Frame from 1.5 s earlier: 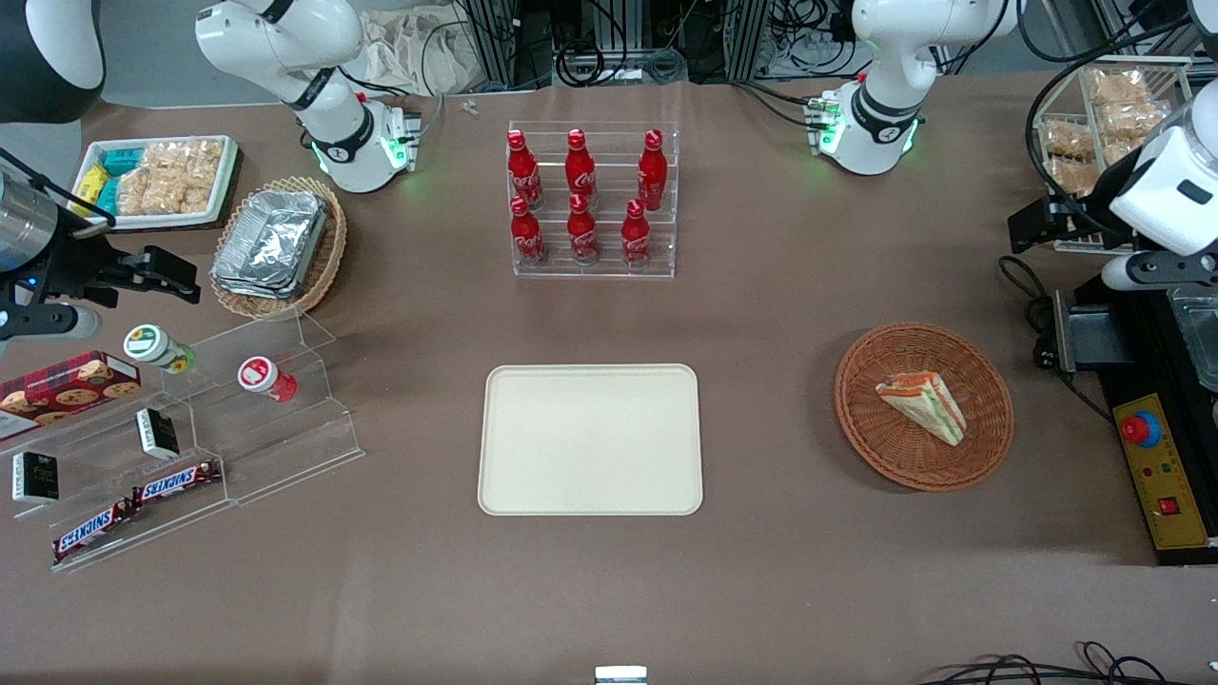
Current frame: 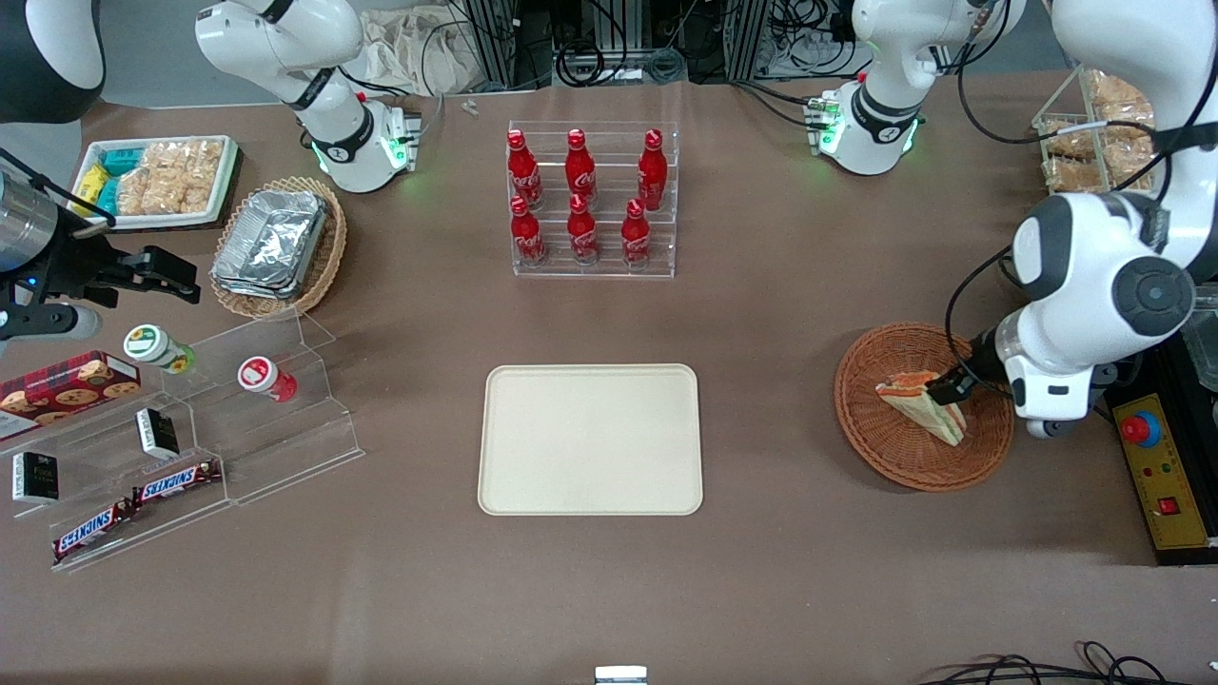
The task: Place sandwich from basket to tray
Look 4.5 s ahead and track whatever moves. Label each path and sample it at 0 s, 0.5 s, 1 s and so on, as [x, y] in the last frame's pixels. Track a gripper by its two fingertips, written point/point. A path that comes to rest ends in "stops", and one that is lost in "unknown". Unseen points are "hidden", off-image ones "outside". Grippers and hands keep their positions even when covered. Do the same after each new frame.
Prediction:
wrapped triangular sandwich: [925, 403] [925, 403] [926, 403] [932, 399] [875, 368] [744, 376] [701, 407] [680, 419] stops
gripper: [941, 396]/[980, 356] [919, 422]/[948, 382] [920, 426]/[941, 393] [941, 412]/[949, 401] [869, 374]/[878, 367] [730, 360]/[741, 357] [685, 402]/[694, 401] [666, 417]/[691, 418] [659, 437]/[712, 433] [772, 446]/[830, 423]

